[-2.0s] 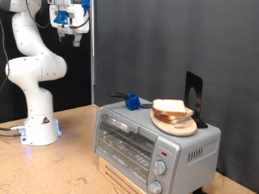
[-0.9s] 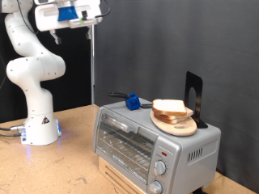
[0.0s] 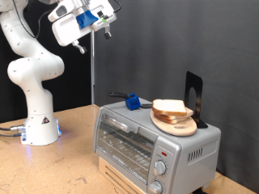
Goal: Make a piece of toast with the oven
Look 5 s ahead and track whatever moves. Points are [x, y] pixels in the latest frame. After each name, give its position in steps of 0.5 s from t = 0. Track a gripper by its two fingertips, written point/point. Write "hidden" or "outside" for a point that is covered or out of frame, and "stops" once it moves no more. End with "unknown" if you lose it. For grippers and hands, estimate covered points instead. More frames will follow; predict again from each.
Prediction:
glass oven door with grey handle: [125, 144] [125, 144] [125, 144] [125, 144] [125, 144] [125, 144] [125, 144] [125, 144] [123, 145] [122, 146] [120, 147]
gripper: [88, 50]/[105, 40] [83, 53]/[98, 41] [88, 67]/[104, 56] [88, 79]/[104, 68] [84, 99]/[102, 88] [85, 104]/[102, 94] [88, 107]/[104, 96] [89, 114]/[105, 104] [88, 124]/[105, 114] [88, 125]/[106, 116] [80, 127]/[98, 118]

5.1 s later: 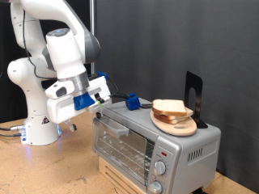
glass oven door with grey handle: [120, 147] [115, 153] [110, 158] [104, 170] [100, 178] [98, 181] stops
gripper: [78, 128]/[96, 119] [66, 136]/[86, 127] [57, 143]/[78, 135] [43, 158]/[65, 152] [37, 179]/[60, 173] [40, 189]/[63, 182] [27, 185]/[51, 175] [18, 172]/[41, 162] [9, 162]/[33, 148] [10, 138]/[34, 122] [30, 125]/[49, 109]

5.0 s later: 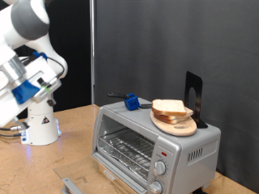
gripper: [30, 125]/[49, 109] [46, 107]/[58, 94] [73, 85]/[77, 74] [91, 54]/[89, 49] [98, 47]/[95, 43] [117, 48]/[111, 45] [120, 60]/[113, 57] [121, 67]/[115, 63] [124, 73]/[118, 69] [128, 80]/[123, 76] [130, 90]/[125, 85]

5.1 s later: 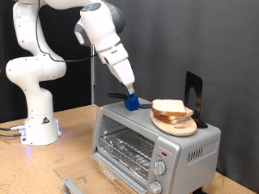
spatula with blue grip block: [133, 101] [133, 101] [133, 101] [133, 101] [133, 101] [132, 100] [131, 98] [131, 94] [131, 86] [129, 82] [128, 82]
gripper: [130, 92]/[125, 87] [134, 101]/[128, 96] [135, 104]/[129, 98] [134, 105]/[129, 99] [133, 104]/[130, 100] [133, 104]/[130, 100] [132, 101]/[130, 98] [133, 97]/[130, 93] [133, 88]/[131, 85] [131, 85]/[128, 82] [129, 84]/[127, 81]

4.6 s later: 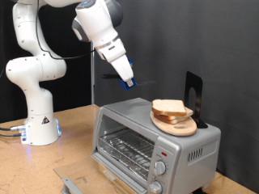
spatula with blue grip block: [128, 81] [128, 82] [130, 91] [128, 100] [129, 103] [130, 103] [130, 103] [130, 103] [130, 103] [131, 100] [132, 96]
gripper: [130, 84]/[127, 81] [129, 84]/[127, 81] [132, 95]/[129, 91] [129, 104]/[126, 101] [130, 107]/[125, 101] [133, 105]/[127, 98] [133, 105]/[128, 98] [131, 107]/[126, 99] [129, 106]/[123, 99] [128, 105]/[123, 99] [127, 104]/[124, 100]

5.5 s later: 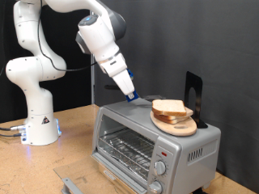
spatula with blue grip block: [134, 93] [135, 86] [136, 79] [120, 86] [110, 88] [95, 88] [92, 94] [98, 97] [107, 99] [113, 100] [117, 100]
gripper: [131, 96]/[128, 92] [131, 89]/[129, 85] [128, 83]/[129, 78] [113, 90]/[115, 84] [102, 93]/[103, 87] [87, 93]/[90, 87] [85, 98]/[88, 91] [91, 101]/[94, 95] [101, 103]/[103, 96] [108, 105]/[111, 98] [111, 104]/[114, 98]

